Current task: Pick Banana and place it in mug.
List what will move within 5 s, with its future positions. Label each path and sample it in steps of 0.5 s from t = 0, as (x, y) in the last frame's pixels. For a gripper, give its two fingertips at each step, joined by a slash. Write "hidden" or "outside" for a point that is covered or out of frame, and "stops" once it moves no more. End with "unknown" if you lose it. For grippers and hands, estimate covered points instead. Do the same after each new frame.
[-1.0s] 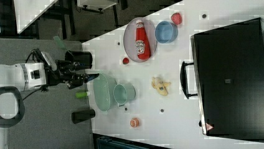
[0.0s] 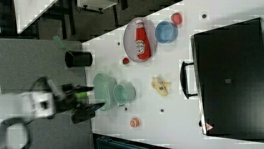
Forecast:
yellow peeled toy banana: (160, 86) (160, 86) (160, 86) (160, 86) (160, 86) (157, 89) (153, 91) (131, 88) (118, 88) (116, 94) (114, 99)
robot gripper: (105, 103)/(94, 88) (145, 104)/(135, 93) (152, 98)/(144, 91) (159, 92)/(153, 88) (166, 86)/(162, 86) (161, 88)/(157, 88) (157, 90)/(153, 90) (134, 85)/(130, 85) (120, 85)/(116, 86) (119, 92)/(115, 92) (117, 98)/(113, 98)

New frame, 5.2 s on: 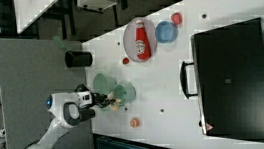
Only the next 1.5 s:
yellow peeled toy banana: (113, 102) (116, 100) (119, 98) (122, 97)
robot gripper: (116, 100)/(113, 100) (105, 98)/(99, 93) (93, 95)/(85, 85) (82, 93)/(71, 77)

